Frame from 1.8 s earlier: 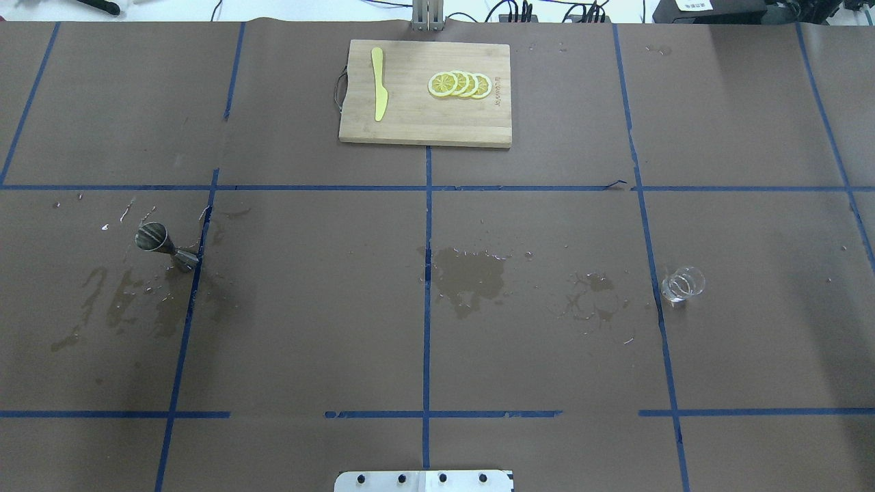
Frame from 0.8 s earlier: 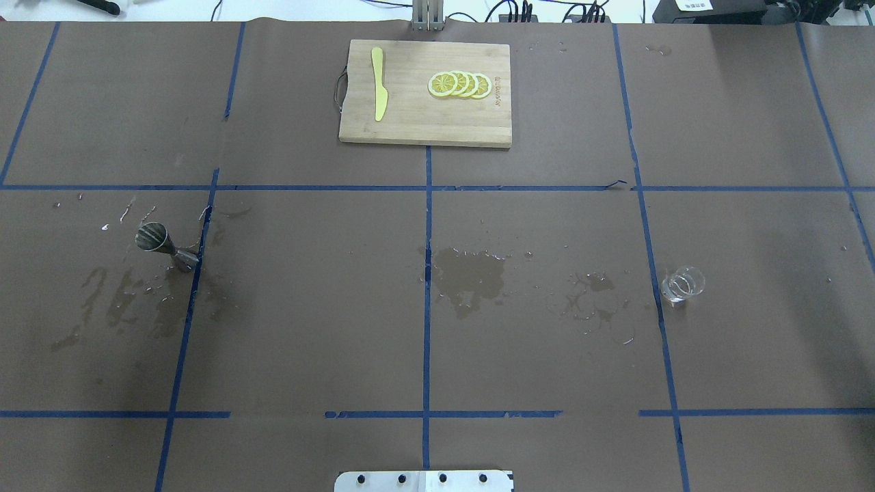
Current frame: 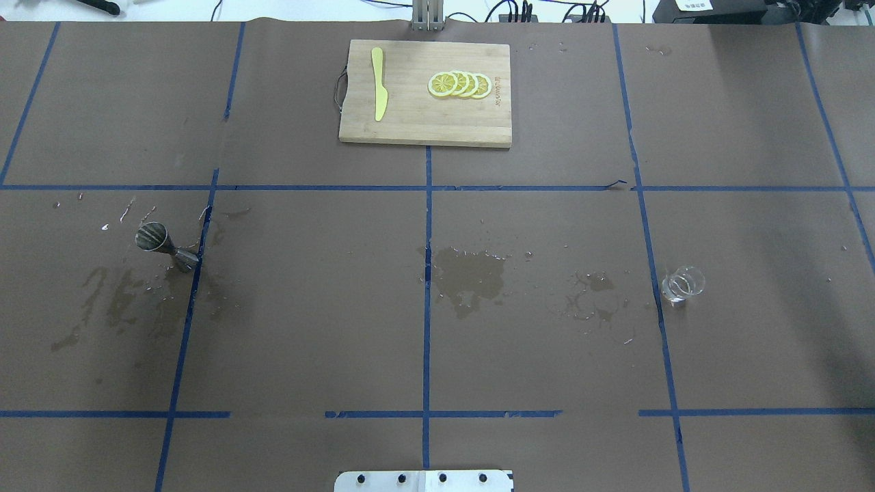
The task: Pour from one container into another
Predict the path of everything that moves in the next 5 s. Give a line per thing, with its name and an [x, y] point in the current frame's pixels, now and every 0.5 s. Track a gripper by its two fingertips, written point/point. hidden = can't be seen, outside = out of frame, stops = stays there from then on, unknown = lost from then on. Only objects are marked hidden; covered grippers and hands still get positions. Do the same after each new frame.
robot's left gripper: outside outside [16, 124]/[51, 157] [97, 165]/[139, 186] [124, 200]/[172, 216] [129, 227]/[178, 240] [131, 242]/[179, 255] [144, 250]/[191, 263] [156, 250]/[198, 262] [166, 247]/[192, 254] [166, 246]/[191, 253]

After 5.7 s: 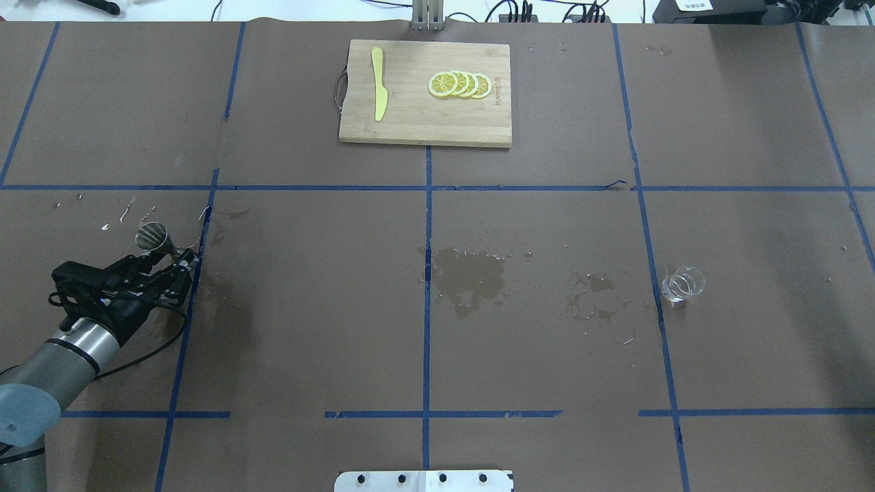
steel jigger: [167, 247] [167, 247] [167, 244] [167, 240] [171, 236] [185, 229] [275, 242] [347, 242] [399, 232] [439, 225] [446, 233]
robot's left gripper: [168, 246]/[192, 252] [166, 245]/[190, 251] [168, 245]/[187, 250] [173, 244]/[183, 246] [174, 235]/[184, 238] [189, 227]/[199, 231] [281, 241]/[290, 249] [353, 245]/[359, 255] [411, 224]/[416, 236] [437, 227]/[442, 239] [446, 239]/[449, 251]

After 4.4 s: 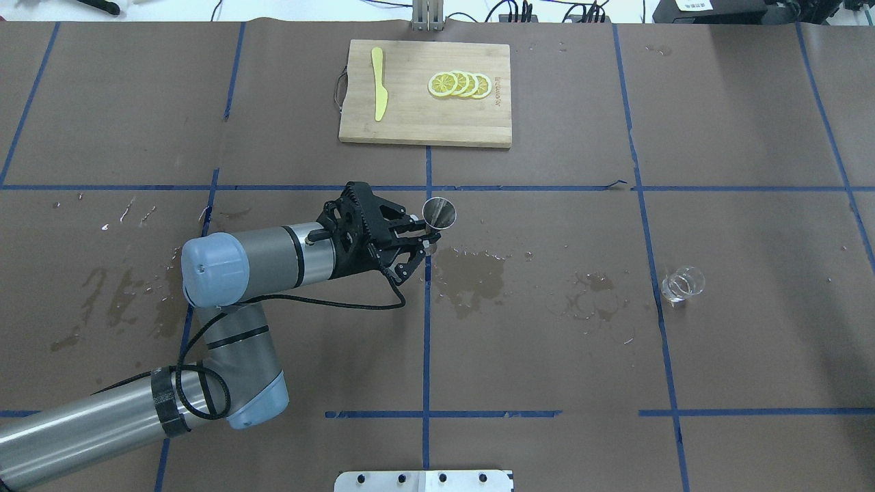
robot's left gripper: [434, 225]/[440, 236] [446, 240]/[450, 252] [444, 234]/[447, 247] [440, 234]/[444, 246] stops
robot's right gripper: outside outside [810, 192]/[871, 194] [737, 217]/[796, 223] [680, 245]/[738, 251] [662, 268]/[719, 271] [666, 278]/[721, 279] [664, 284]/[717, 284] [653, 286]/[705, 286] [650, 286]/[699, 286] [662, 281]/[691, 281]

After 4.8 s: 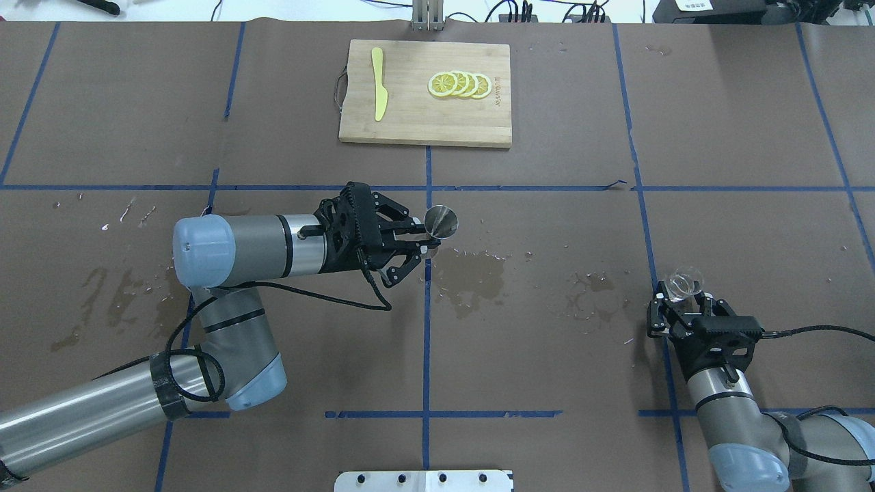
clear glass measuring cup: [682, 286] [683, 275] [684, 265] [676, 238] [636, 215] [578, 194] [516, 178] [494, 175] [481, 196] [472, 205] [462, 204]
robot's right gripper: [659, 283]/[693, 282] [660, 279]/[688, 279] [661, 263]/[689, 261] [659, 239]/[689, 233] [623, 219]/[654, 208] [555, 200]/[586, 187] [499, 185]/[530, 170] [487, 183]/[516, 166] [477, 202]/[504, 184] [472, 215]/[497, 195] [463, 212]/[484, 190]

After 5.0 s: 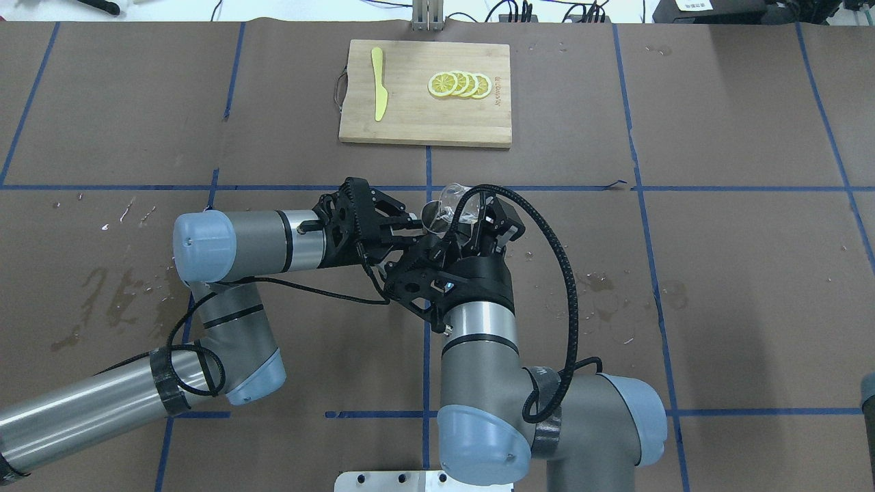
clear glass measuring cup: [462, 205] [465, 199] [468, 193] [469, 189] [466, 187] [463, 186] [459, 185] [458, 186] [456, 184] [464, 177] [487, 170]
robot's right gripper: [463, 212]/[485, 190] [468, 210]/[486, 187] [475, 201]/[490, 177] [476, 196]/[490, 171] [474, 195]/[486, 169] [474, 193]/[484, 167] [470, 191]/[479, 165] [471, 193]/[478, 166] [467, 190]/[476, 164] [463, 184]/[479, 158] [488, 178]/[511, 154]

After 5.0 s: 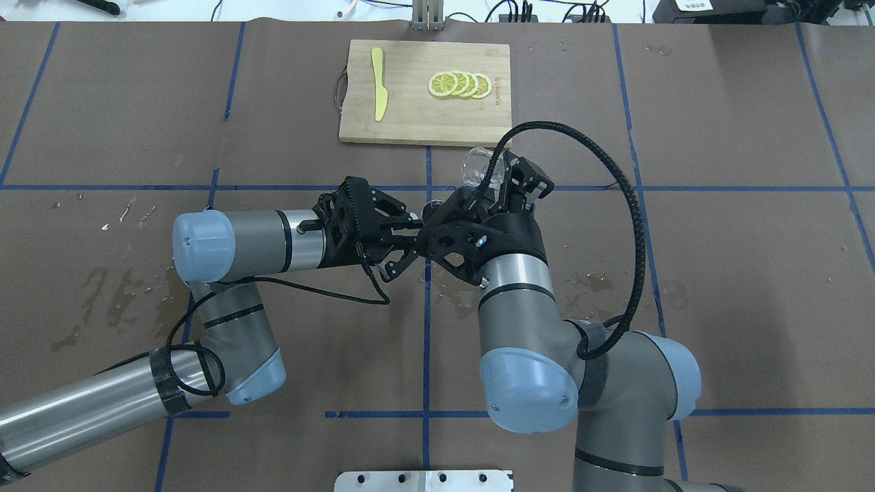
steel jigger: [436, 224] [411, 216] [387, 207] [319, 209] [229, 228] [165, 241] [130, 240] [139, 256] [139, 255] [141, 257] [153, 272]
clear glass measuring cup: [484, 169] [513, 174] [542, 178] [552, 173] stops
robot's left gripper: [434, 225]/[437, 237] [433, 223]/[437, 234] [403, 208]/[408, 219] [329, 208]/[333, 219] [235, 235]/[239, 245] [169, 233]/[174, 242] [143, 240]/[149, 248] [152, 255]/[160, 262] [142, 247]/[152, 252] [148, 254]/[158, 259] [160, 269]/[170, 274]
robot's right gripper: [486, 178]/[508, 154] [514, 183]/[541, 163] [534, 186]/[563, 167] [540, 179]/[570, 162] stops

